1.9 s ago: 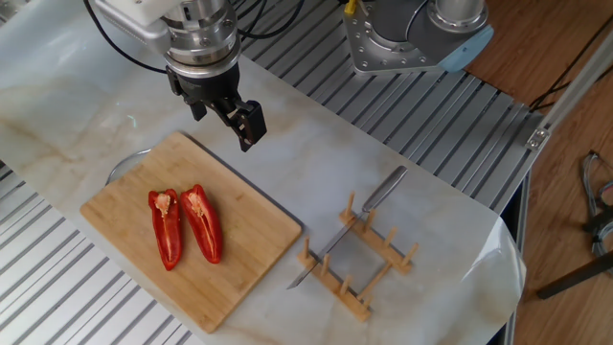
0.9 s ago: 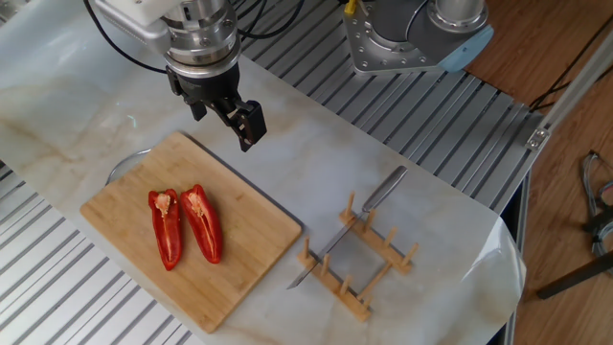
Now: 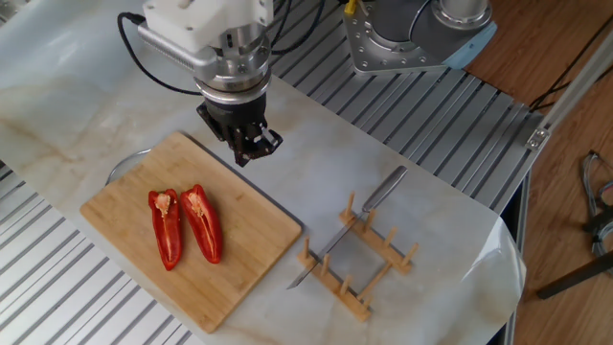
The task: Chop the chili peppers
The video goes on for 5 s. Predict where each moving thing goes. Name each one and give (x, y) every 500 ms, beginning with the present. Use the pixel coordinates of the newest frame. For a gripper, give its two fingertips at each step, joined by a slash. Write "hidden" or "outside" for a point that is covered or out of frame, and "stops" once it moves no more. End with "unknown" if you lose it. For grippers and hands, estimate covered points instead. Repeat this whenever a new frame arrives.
gripper: (246, 160)/(245, 159) (241, 169)/(241, 169) (245, 166)/(244, 165) (240, 150)/(240, 150) (244, 159)/(244, 158) (266, 180)/(265, 179) (303, 190)/(302, 189) (317, 194)/(305, 186) (329, 207)/(318, 199) (347, 216)/(335, 207) (351, 226)/(337, 215)

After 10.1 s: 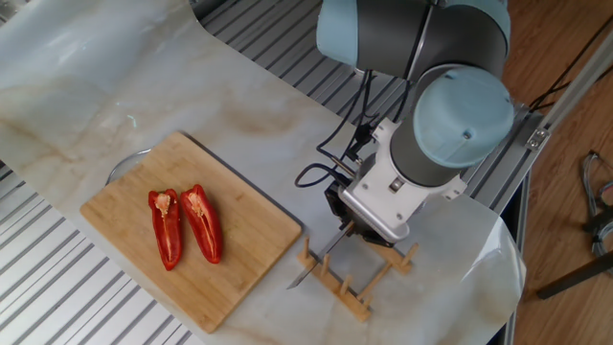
steel knife: (350, 224) (350, 224) (350, 224) (350, 224) (350, 224) (350, 224) (350, 225) (350, 225) (350, 225) (350, 225) (339, 216)
gripper: (354, 229)/(345, 222) (354, 230)/(346, 223) (352, 230)/(345, 223) (351, 230)/(344, 224) (351, 230)/(344, 224) (351, 229)/(344, 223) (354, 227)/(347, 221) (355, 226)/(349, 220) (352, 224)/(351, 223) (352, 222)/(352, 221) (351, 210)/(351, 209)

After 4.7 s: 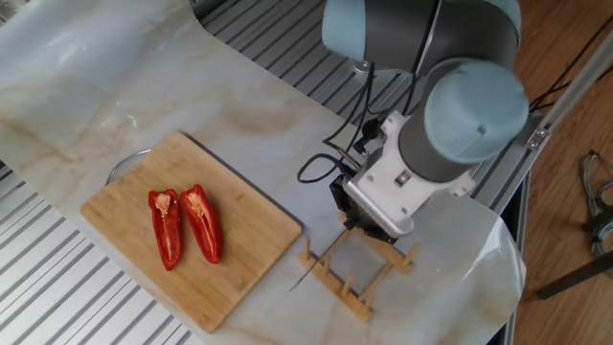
steel knife: (350, 225) (332, 209) (317, 196) (282, 181) (258, 176) (253, 182) (258, 184) (257, 185) (231, 183) (203, 183) (189, 187)
gripper: (353, 220)/(352, 220) (350, 204)/(349, 204) (324, 180)/(323, 180) (289, 163)/(288, 163) (257, 162)/(256, 162) (250, 172)/(249, 173) (256, 171)/(255, 172) (263, 174)/(262, 174) (227, 172)/(226, 172) (207, 172)/(206, 172) (198, 173)/(197, 173)

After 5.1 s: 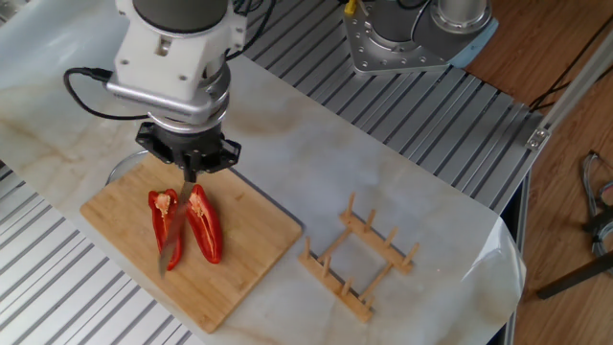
steel knife: (189, 187) (193, 193) (197, 199) (200, 209) (202, 219) (204, 229) (203, 228) (202, 228) (201, 236) stops
gripper: (195, 173)/(194, 173) (192, 171)/(191, 170) (200, 184)/(199, 183) (208, 201)/(208, 201) (211, 215)/(210, 215) (211, 222)/(210, 222) (211, 222)/(210, 222) (209, 219)/(208, 218) (212, 223)/(212, 223) (207, 233)/(206, 233) (208, 232)/(207, 232)

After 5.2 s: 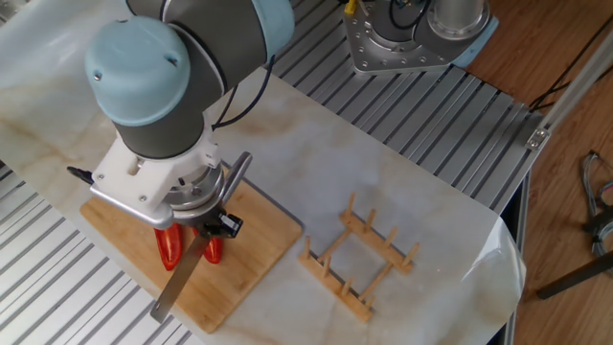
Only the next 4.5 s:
steel knife: (202, 237) (202, 232) (203, 228) (202, 224) (201, 223) (197, 221) (192, 220) (187, 218) (180, 213) (178, 208)
gripper: (209, 231)/(208, 231) (209, 226)/(209, 226) (209, 222)/(209, 222) (209, 219)/(208, 219) (208, 216)/(207, 216) (209, 221)/(208, 220) (209, 226)/(208, 226) (203, 223)/(203, 223) (184, 207)/(183, 207) (176, 200)/(175, 200)

